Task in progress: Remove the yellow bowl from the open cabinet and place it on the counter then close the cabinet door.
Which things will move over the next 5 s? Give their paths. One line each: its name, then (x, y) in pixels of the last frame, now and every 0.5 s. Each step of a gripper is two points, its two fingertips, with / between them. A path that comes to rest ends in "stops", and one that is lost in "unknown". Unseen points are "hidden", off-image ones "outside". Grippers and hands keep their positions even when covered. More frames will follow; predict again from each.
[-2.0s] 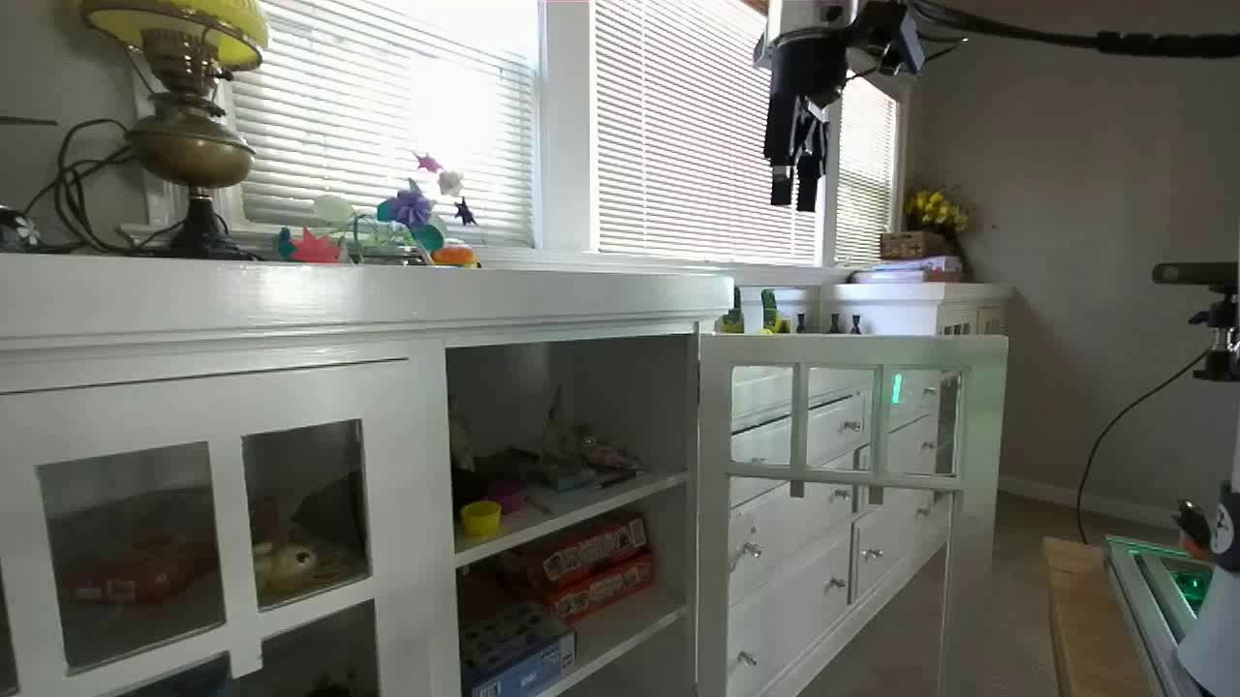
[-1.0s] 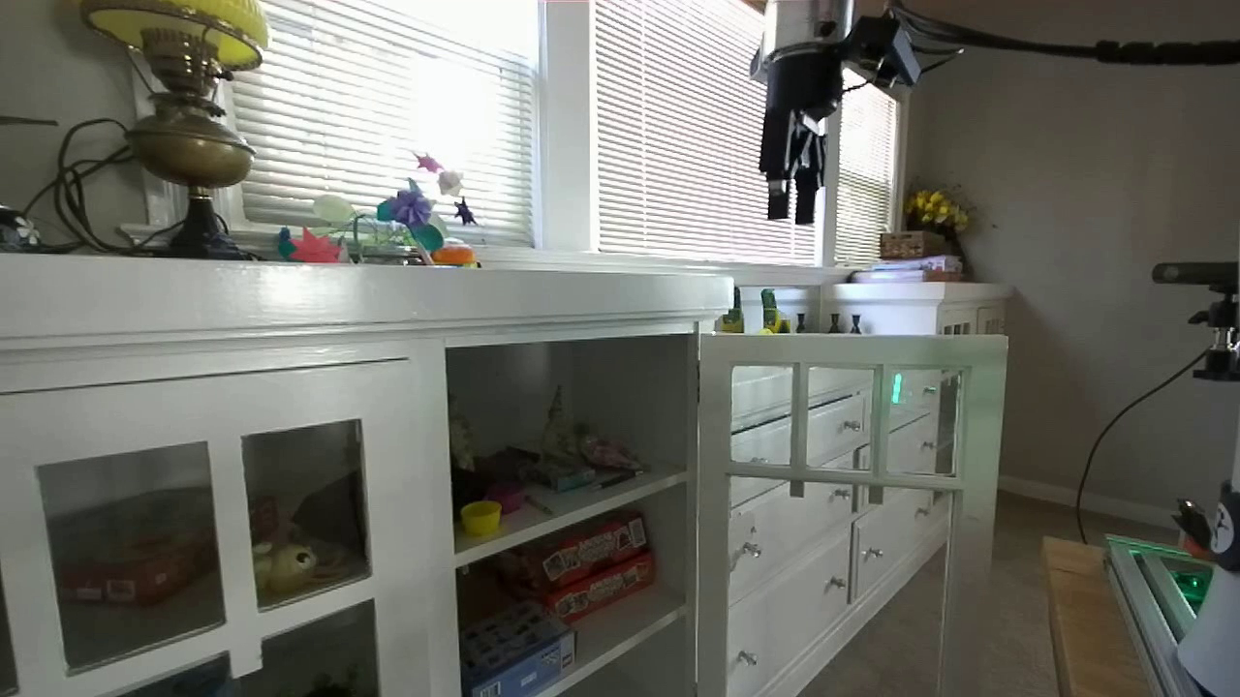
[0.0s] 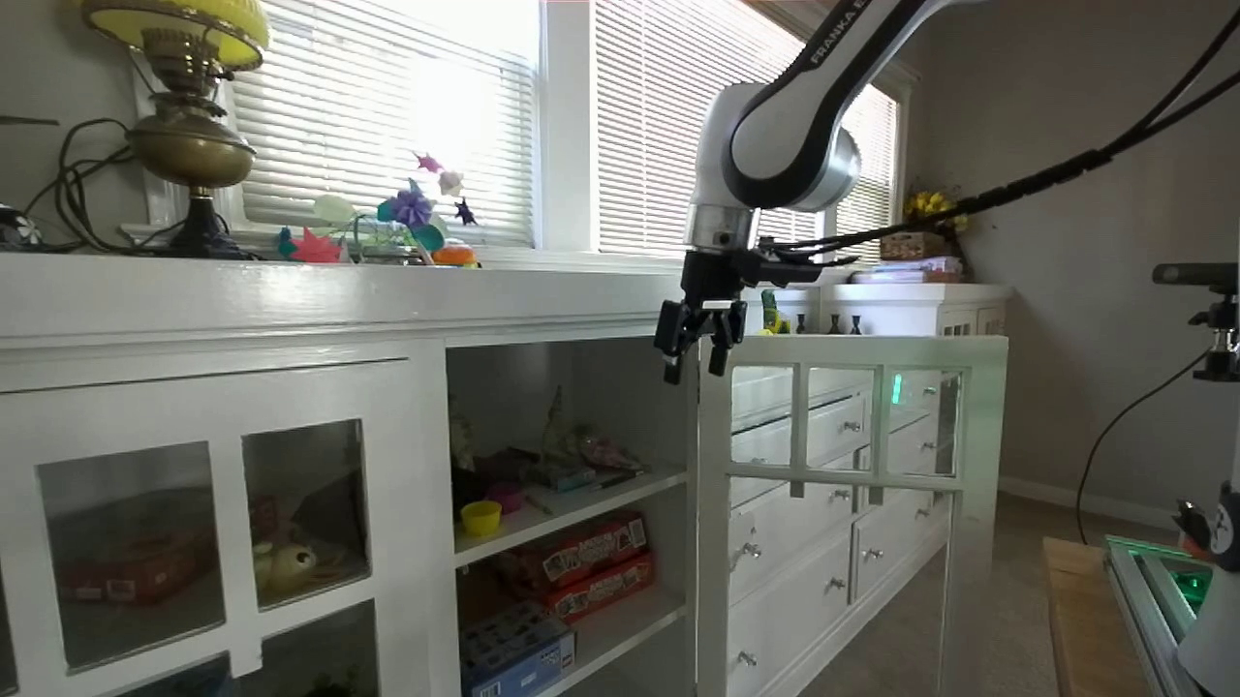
small yellow bowl: (480, 517) (480, 517) (480, 517) (480, 517) (480, 517) (480, 517) (480, 517) (480, 517) (486, 517) (504, 506) (526, 491)
gripper: (713, 373)/(672, 382) (711, 378)/(671, 388) (672, 437)/(628, 447) (610, 463)/(566, 474) (561, 475)/(516, 487) (540, 472)/(496, 485) (529, 483)/(485, 496) (520, 493)/(485, 502) (506, 506)/(496, 509) (499, 505)/(496, 505) (516, 468)/(513, 469)

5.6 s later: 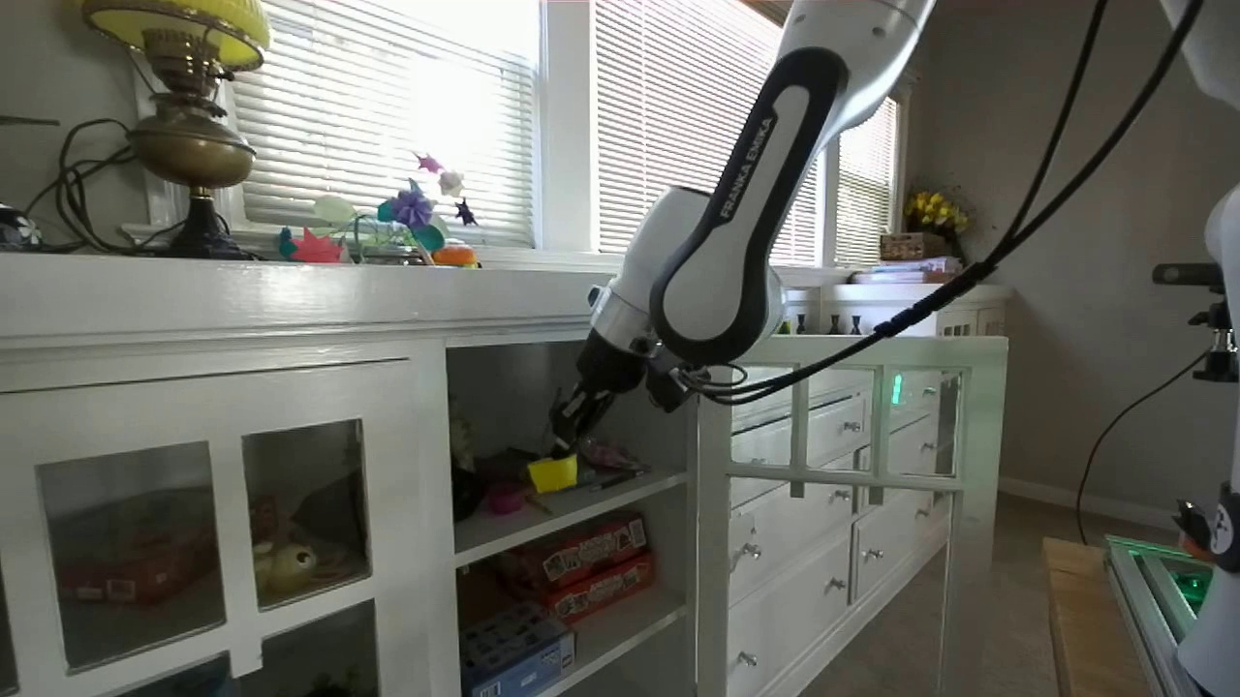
small yellow bowl: (552, 472) (563, 384) (577, 283) (591, 190) (586, 227) (581, 261) stops
gripper: (558, 456)/(556, 457) (545, 360)/(543, 361) (563, 224)/(562, 224) (601, 185)/(599, 185) (609, 243)/(608, 243) (591, 256)/(588, 257) (599, 264)/(582, 266) (594, 232)/(559, 237) (598, 226)/(562, 230) (587, 229)/(550, 227) (588, 231)/(554, 217)

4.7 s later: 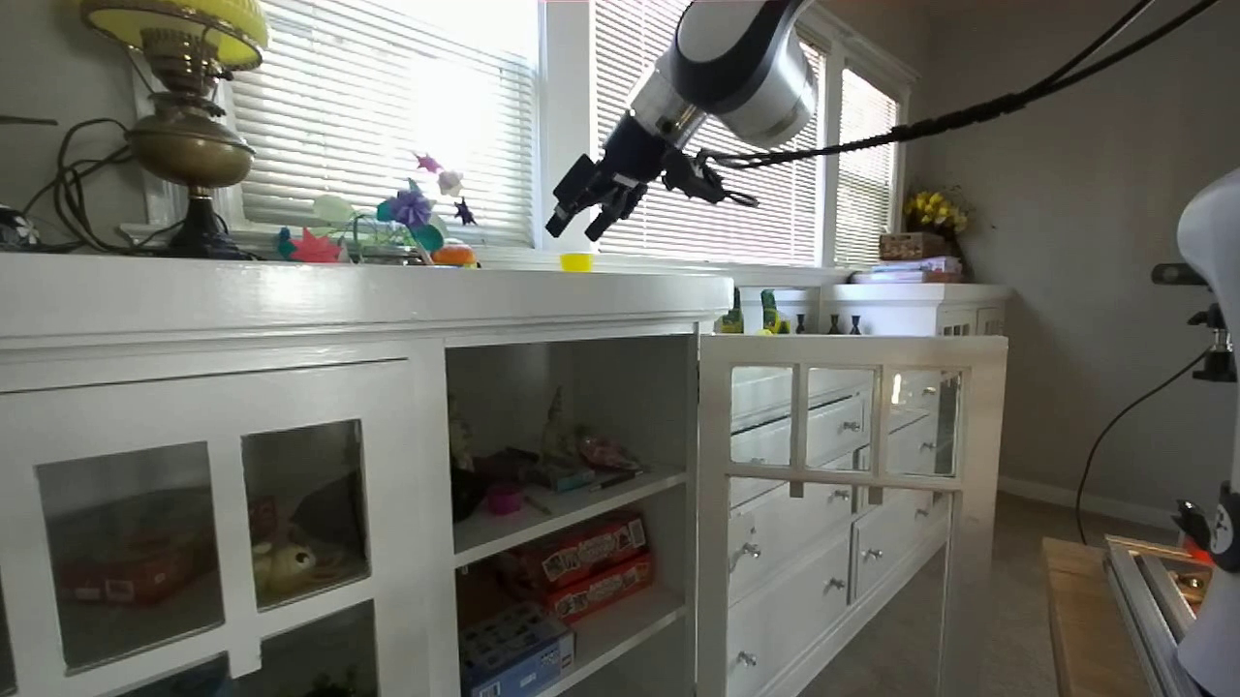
gripper: (588, 236)/(552, 232) (590, 229)/(556, 214) (619, 251)/(585, 241) (712, 275)/(678, 267) (812, 285)/(779, 286) (874, 304)/(851, 308) (902, 317)/(889, 327) (884, 314)/(872, 326) (866, 314)/(861, 332) (872, 319)/(868, 340) (877, 318)/(872, 340)

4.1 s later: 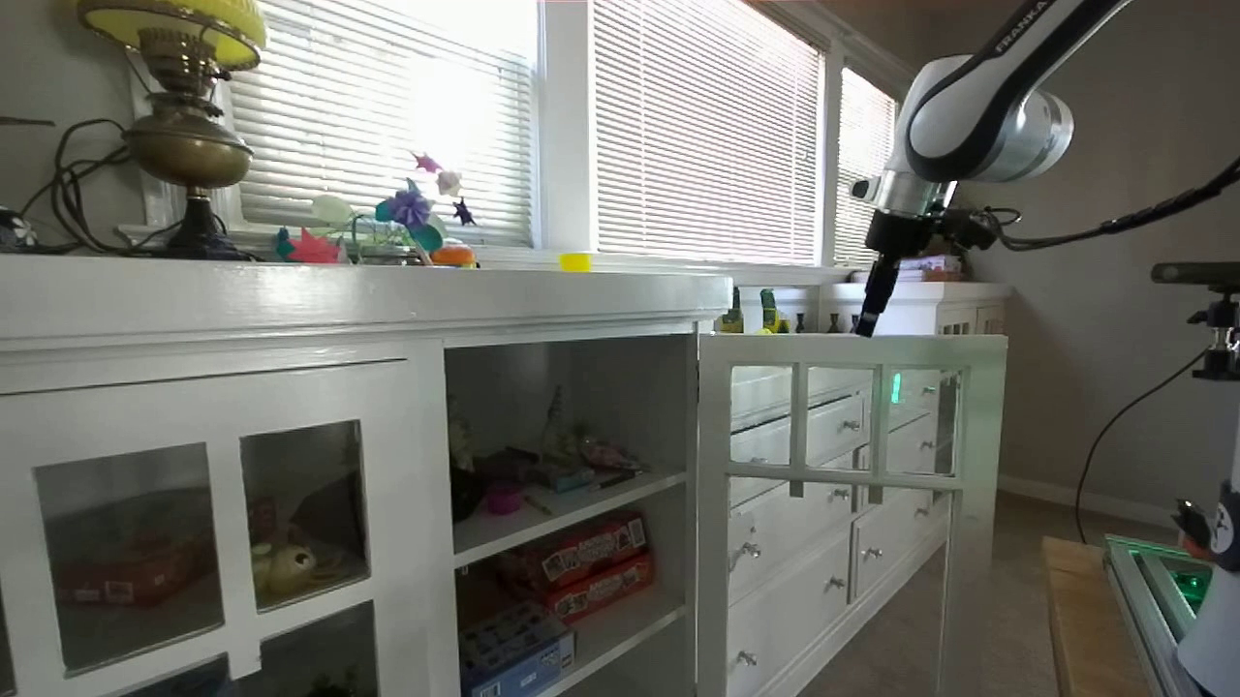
gripper: (867, 317)/(863, 335) (872, 318)/(868, 339) (877, 318)/(872, 340) (885, 325)/(879, 349) (887, 339)/(880, 358) (891, 343)/(887, 354) (898, 352)/(898, 355) (894, 363)/(899, 359) (871, 361)/(882, 355) (847, 369)/(866, 360) (825, 374)/(846, 363)

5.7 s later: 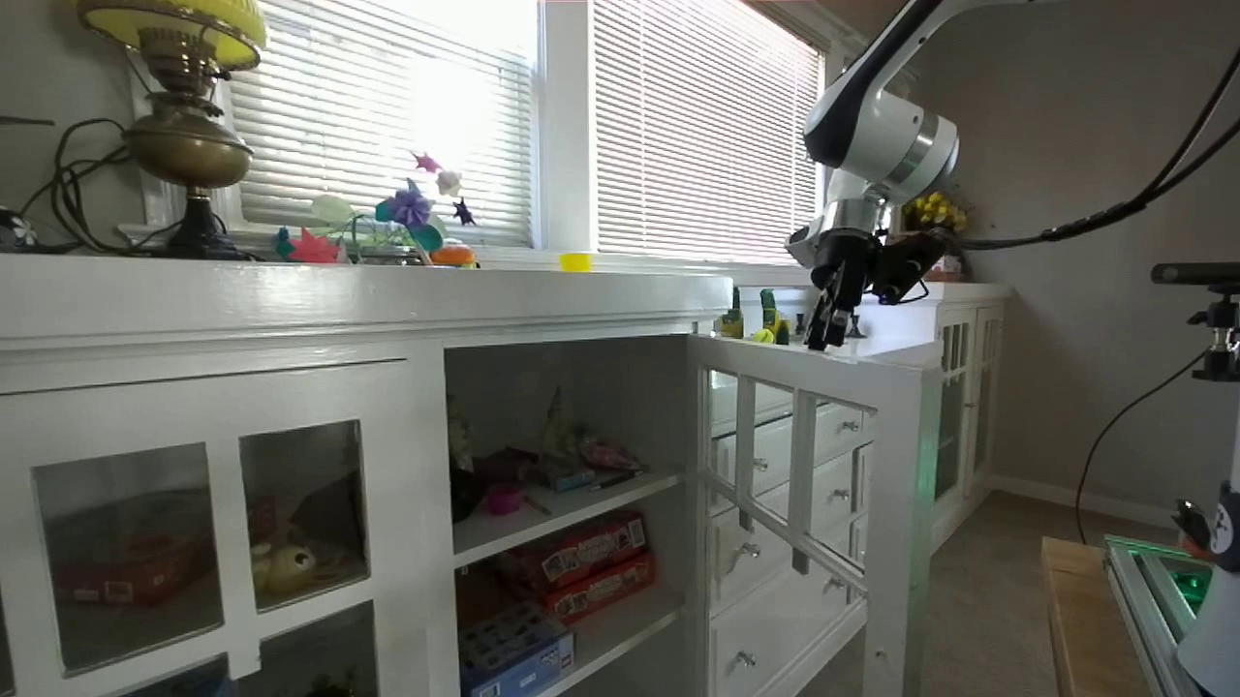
white glass-paned cabinet door: (808, 530) (768, 530) (763, 530) (747, 530) (717, 530) (675, 530) (633, 530) (607, 529) (584, 527) stops
gripper: (815, 370)/(835, 347) (804, 362)/(834, 329) (771, 389)/(795, 387) (748, 380)/(765, 392) (727, 364)/(741, 381) (703, 353)/(704, 369) (673, 360)/(663, 373) (657, 365)/(640, 376) (654, 358)/(627, 365) (677, 337)/(647, 341) (686, 344)/(655, 352)

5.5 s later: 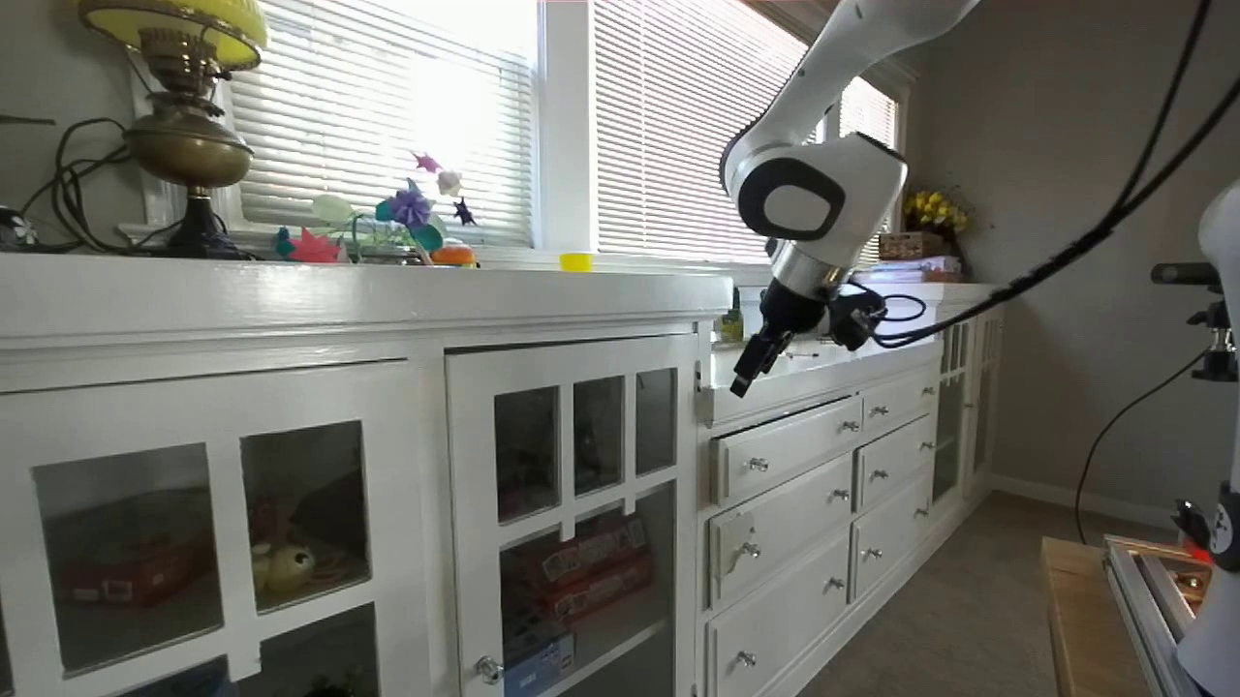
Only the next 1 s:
gripper: (760, 371)/(737, 392) (828, 425)/(822, 454) (854, 420)/(857, 446)

